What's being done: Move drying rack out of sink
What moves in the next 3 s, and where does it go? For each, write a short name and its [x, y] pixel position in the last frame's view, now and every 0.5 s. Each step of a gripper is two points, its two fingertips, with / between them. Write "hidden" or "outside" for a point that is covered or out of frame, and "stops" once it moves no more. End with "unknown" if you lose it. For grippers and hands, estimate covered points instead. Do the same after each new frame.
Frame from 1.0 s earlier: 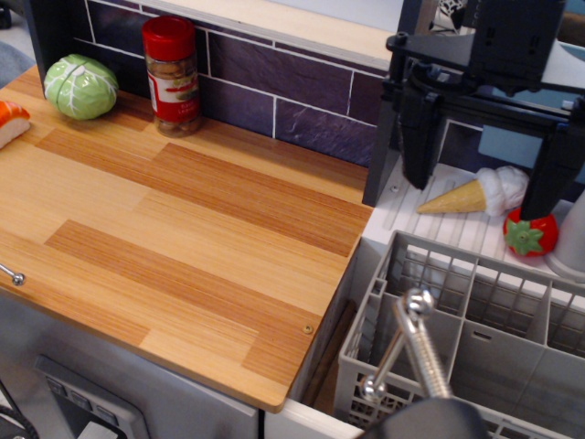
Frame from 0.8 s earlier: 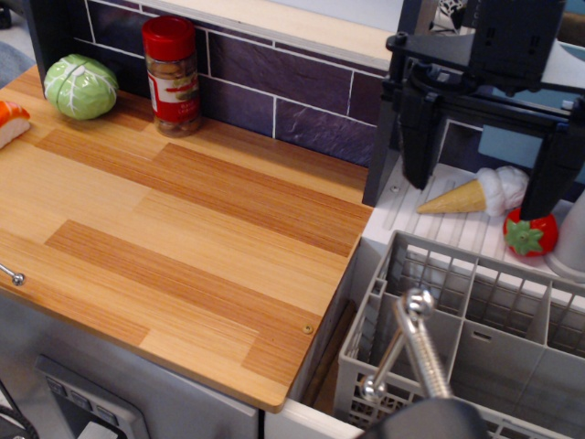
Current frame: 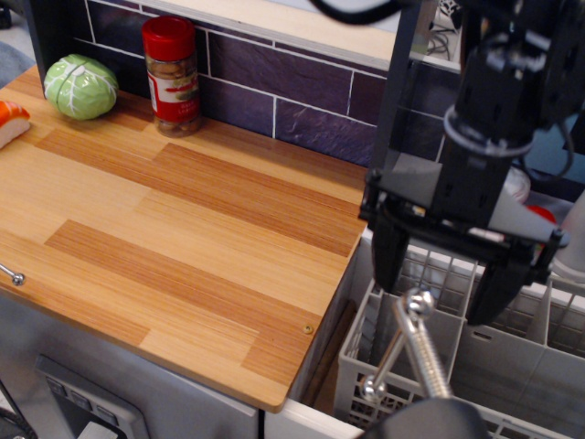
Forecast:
gray plastic drying rack: [516, 384] [516, 384] [516, 384] [510, 374] [502, 345] [445, 280] [358, 229]
black robot gripper: [386, 291]/[476, 324] [391, 337]/[477, 369] [399, 388]/[482, 418] [414, 374]/[456, 389] [417, 334]/[434, 339] [343, 251]/[363, 257] [240, 189]/[261, 196]

